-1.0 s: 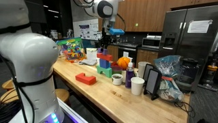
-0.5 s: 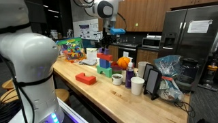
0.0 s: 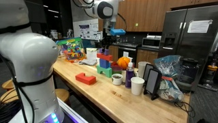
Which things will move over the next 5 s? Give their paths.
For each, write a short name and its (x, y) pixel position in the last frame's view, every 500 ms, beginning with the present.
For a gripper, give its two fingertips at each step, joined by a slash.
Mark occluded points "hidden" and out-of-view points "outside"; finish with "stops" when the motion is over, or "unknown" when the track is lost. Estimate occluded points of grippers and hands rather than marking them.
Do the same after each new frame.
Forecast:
gripper: (106, 51)/(103, 52) (106, 51)/(103, 52) (106, 51)/(103, 52) (106, 51)/(103, 52) (106, 52)/(103, 52) (108, 50)/(102, 52) (108, 49)/(101, 51) (104, 43)/(96, 45) (94, 44)/(86, 45) (86, 50)/(77, 52) (89, 50)/(80, 53)

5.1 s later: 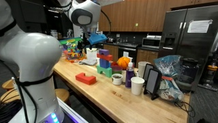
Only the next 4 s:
gripper: (90, 50)/(81, 53) (91, 51)/(82, 54) (91, 54)/(83, 57) (93, 54)/(85, 58) (92, 58)/(85, 60) (99, 53)/(92, 57) (106, 51)/(98, 56) (109, 50)/(101, 55) (109, 50)/(101, 55)

